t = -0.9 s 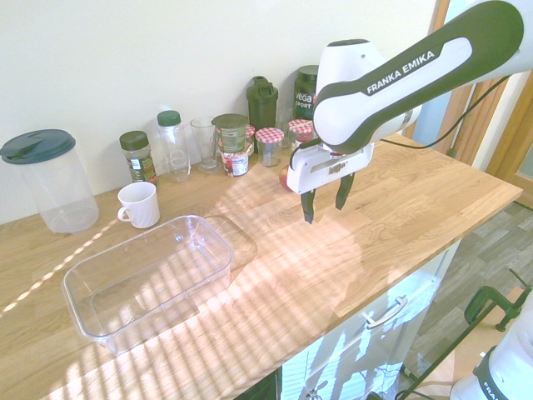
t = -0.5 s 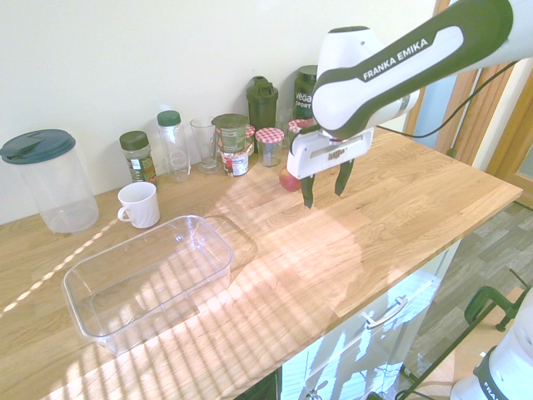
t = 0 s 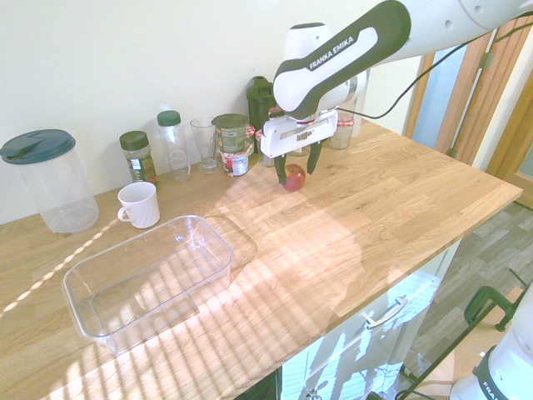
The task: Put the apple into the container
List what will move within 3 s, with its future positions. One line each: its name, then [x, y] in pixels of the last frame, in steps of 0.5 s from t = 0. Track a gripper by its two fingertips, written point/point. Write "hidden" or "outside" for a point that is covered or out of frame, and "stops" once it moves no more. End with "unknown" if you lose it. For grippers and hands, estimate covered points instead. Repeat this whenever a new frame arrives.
red apple: [292, 177] [290, 176] [288, 175] [283, 176] [224, 206] [169, 236] [174, 263]
robot gripper: [282, 184]/[310, 173] [280, 185]/[306, 175] [278, 186]/[302, 176] [272, 190]/[295, 180] [210, 226]/[239, 211] [153, 262]/[188, 242] [160, 287]/[190, 267]

